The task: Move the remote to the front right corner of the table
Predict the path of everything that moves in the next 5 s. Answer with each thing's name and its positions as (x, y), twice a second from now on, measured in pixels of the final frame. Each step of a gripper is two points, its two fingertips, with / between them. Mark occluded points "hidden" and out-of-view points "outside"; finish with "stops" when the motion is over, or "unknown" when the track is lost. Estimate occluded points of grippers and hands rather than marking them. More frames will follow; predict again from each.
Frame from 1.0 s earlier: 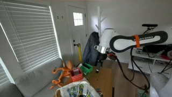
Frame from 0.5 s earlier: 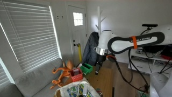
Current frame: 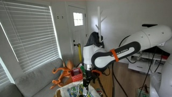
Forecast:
gripper: (94, 83)/(88, 89) (93, 86)/(85, 92) (90, 92)/(80, 96) (87, 96)/outside outside outside outside outside outside outside outside

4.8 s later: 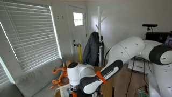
black remote control: hidden hidden hidden (103, 87) (108, 80) (111, 74) (113, 70) (112, 69) (110, 70) (110, 71) (110, 72)
gripper: outside (95, 96)/(90, 96) (95, 95)/(91, 95) (107, 84)/(103, 83) (109, 82)/(105, 81) (116, 73)/(112, 72) (117, 71)/(114, 70) (114, 68)/(110, 67) (112, 71)/(109, 70) (112, 72)/(108, 71) (113, 69)/(106, 67)

